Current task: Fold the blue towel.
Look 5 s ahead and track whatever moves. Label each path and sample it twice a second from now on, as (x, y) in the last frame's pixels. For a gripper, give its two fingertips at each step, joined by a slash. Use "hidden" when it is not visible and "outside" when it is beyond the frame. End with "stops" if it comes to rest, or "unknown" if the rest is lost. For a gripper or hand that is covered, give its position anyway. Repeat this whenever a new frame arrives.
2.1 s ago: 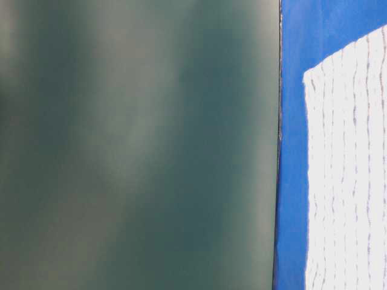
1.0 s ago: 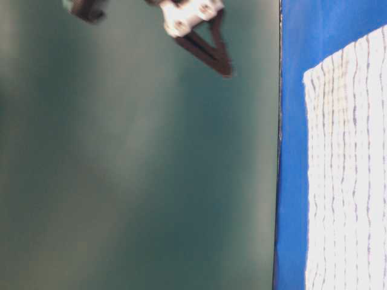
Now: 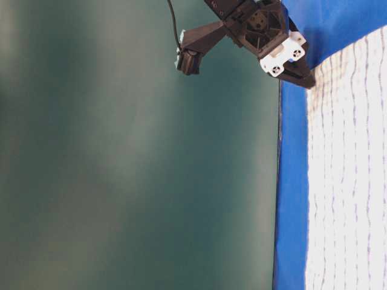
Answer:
white towel with blue stripes: (349, 168) (349, 168) (346, 167) (347, 166) (357, 165) (367, 158) stops
right gripper: (313, 85)/(311, 84) (309, 83)/(308, 82) (295, 85)/(293, 84) (295, 77)/(294, 76) (323, 55)/(321, 53) (349, 41)/(347, 39) (364, 37)/(361, 36) (352, 38)/(335, 47) (305, 65)/(303, 64) (328, 66)/(325, 65) (350, 67)/(348, 66)

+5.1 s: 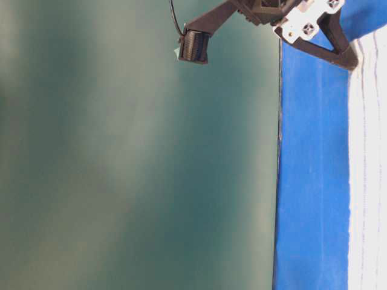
white towel with blue stripes: (368, 158) (368, 159) (319, 158) (301, 164) (301, 175) (299, 156) (297, 98) (310, 55) (326, 59) (330, 105) (335, 118)
right gripper: (355, 67)/(353, 66) (355, 64)/(353, 63) (262, 53)/(260, 52) (221, 59)/(219, 58) (212, 76)/(211, 75) (202, 98)/(200, 96) (197, 111)/(196, 110) (207, 98)/(206, 97) (224, 107)/(223, 106) (235, 148)/(233, 147) (233, 148)/(230, 147)
left gripper: outside outside outside outside outside (251, 193)/(246, 190) (261, 67)/(256, 64) outside outside (386, 71)/(383, 69) outside

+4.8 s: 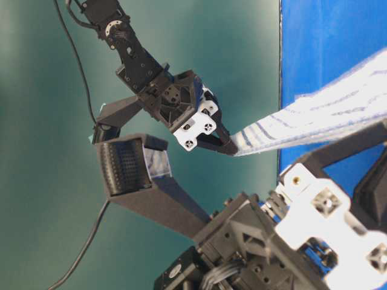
white towel with blue stripes: (331, 112) (341, 128) (345, 134) (345, 134) (345, 134) (345, 134) (345, 134) (344, 134) (342, 136) (340, 137) (340, 138)
right gripper: (236, 153)/(234, 152) (228, 140)/(224, 139) (191, 94)/(188, 93) (158, 43)/(156, 41) (171, 36)/(169, 35) (219, 72)/(216, 71) (275, 101)/(272, 100) (303, 107)/(301, 106) (296, 106)/(295, 105) (289, 105)/(288, 104) (286, 103)/(285, 102)
left gripper: outside (386, 237)/(371, 224) (284, 256)/(274, 245) (178, 277)/(172, 270) (184, 259)/(179, 254) (237, 209)/(232, 206) (284, 181)/(280, 179) (303, 171)/(300, 169) (295, 171)/(292, 169) (287, 171)/(285, 170) (284, 173)/(282, 171)

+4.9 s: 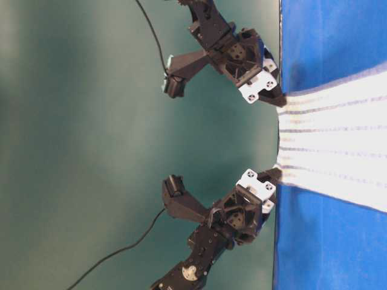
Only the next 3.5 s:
white towel with blue stripes: (339, 138) (344, 137) (350, 137) (360, 139) stops
right gripper: (284, 105)/(282, 103) (298, 94)/(296, 92) (312, 83)/(310, 82) (345, 77)/(342, 76) (361, 75)/(356, 75) (309, 67)/(300, 70) (158, 24)/(152, 25) outside
left gripper: (280, 172)/(278, 170) (304, 180)/(302, 178) (329, 188)/(326, 186) (381, 206)/(377, 204) (385, 208)/(371, 205) (333, 228)/(312, 217) (189, 275)/(182, 273) outside

